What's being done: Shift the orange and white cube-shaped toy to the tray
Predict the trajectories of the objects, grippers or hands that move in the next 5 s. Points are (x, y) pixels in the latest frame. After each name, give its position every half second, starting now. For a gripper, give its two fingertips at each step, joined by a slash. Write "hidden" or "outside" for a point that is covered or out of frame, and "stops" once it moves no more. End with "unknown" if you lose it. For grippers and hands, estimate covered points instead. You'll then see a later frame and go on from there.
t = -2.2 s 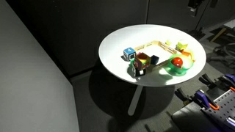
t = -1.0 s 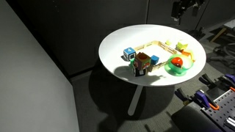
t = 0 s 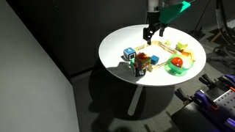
multicoloured soft cube toy: (142, 61) (142, 61) (142, 61) (142, 61) (142, 61) (143, 61) (143, 61) (146, 61) (150, 61) (151, 62) (150, 63)
gripper: (161, 36)/(150, 43) (156, 41)/(146, 48) (156, 41)/(146, 48) (155, 46)/(145, 53) (149, 52)/(141, 60) (144, 57)/(137, 66) (141, 61)/(134, 70) (140, 63)/(134, 72) (141, 60)/(135, 68) (145, 54)/(138, 62) (150, 48)/(142, 55)

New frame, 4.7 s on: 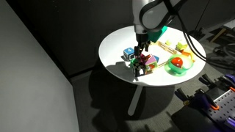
multicoloured soft cube toy: (150, 63) (150, 63) (150, 63) (150, 63) (150, 61) (149, 58) (148, 55) (150, 50) (152, 43) (154, 37) (156, 39)
gripper: (147, 51)/(140, 58) (151, 47)/(144, 54) (155, 49)/(148, 56) (159, 54)/(150, 60) (156, 58)/(152, 61) (153, 59)/(153, 59) (151, 52)/(151, 53) (153, 45)/(152, 45) (154, 39)/(154, 39) (158, 33)/(157, 33) (162, 30)/(161, 30)

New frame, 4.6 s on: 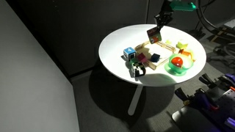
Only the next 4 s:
multicoloured soft cube toy: (154, 35) (156, 40) (158, 45) (157, 46) (155, 46) stops
gripper: (158, 32)/(158, 32) (163, 30)/(163, 30) (169, 32)/(169, 32) (172, 32)/(165, 34) (170, 28)/(158, 31) (172, 28)/(159, 31) (179, 28)/(166, 32) (185, 25)/(171, 29) (187, 24)/(173, 27)

